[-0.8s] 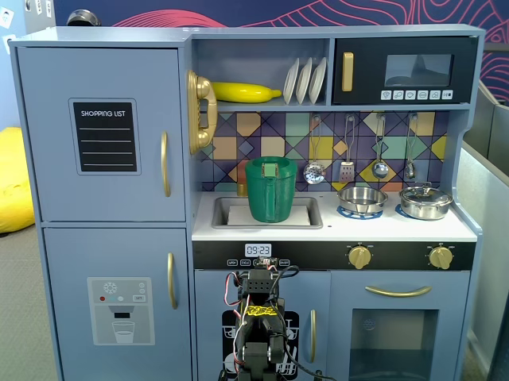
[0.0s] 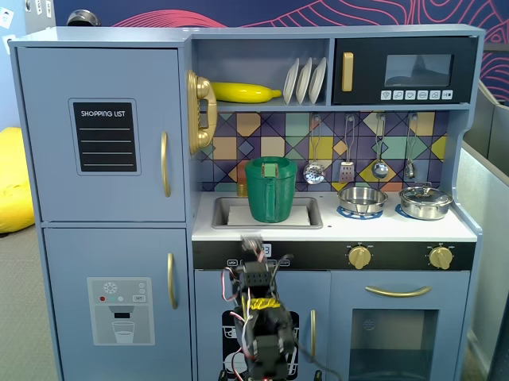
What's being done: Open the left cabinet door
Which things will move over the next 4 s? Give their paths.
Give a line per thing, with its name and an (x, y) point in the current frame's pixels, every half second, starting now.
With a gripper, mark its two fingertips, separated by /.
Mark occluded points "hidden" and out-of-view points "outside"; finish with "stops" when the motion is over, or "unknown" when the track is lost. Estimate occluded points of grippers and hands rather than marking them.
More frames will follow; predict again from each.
blue cabinet door with shopping list: (102, 135) (102, 135) (102, 136) (98, 141) (88, 145) (74, 149) (62, 152) stops
gripper: (252, 299)/(248, 299) (180, 180)/(171, 184) (149, 163)/(140, 167) (150, 171)/(140, 176) (206, 181)/(205, 181) (155, 180)/(155, 181) (125, 195)/(124, 195) (255, 284)/(254, 284) (267, 334)/(267, 334)

